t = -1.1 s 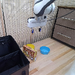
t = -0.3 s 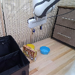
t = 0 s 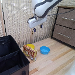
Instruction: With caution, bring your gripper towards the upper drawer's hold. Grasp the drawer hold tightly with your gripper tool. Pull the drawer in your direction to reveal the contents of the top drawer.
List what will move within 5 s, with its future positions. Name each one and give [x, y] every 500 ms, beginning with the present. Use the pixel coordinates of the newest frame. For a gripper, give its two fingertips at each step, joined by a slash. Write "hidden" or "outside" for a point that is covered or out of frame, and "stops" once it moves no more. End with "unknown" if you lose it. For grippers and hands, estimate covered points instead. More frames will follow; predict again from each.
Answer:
gripper: [41, 28]/[35, 30] [41, 26]/[35, 29] [41, 25]/[35, 29] [42, 24]/[37, 29] [44, 23]/[40, 29] [46, 22]/[43, 29] [48, 20]/[45, 26] [53, 17]/[50, 24] [60, 15]/[57, 22] [67, 14]/[64, 21] [70, 16]/[68, 23]

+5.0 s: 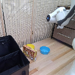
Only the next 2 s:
brown fabric drawer with silver handle: [67, 19] [67, 19] [67, 19] [66, 20] [64, 21]
gripper: [70, 16]/[68, 23] [70, 18]/[68, 23] [70, 18]/[69, 19] [66, 20]/[66, 21] [61, 21]/[61, 22]

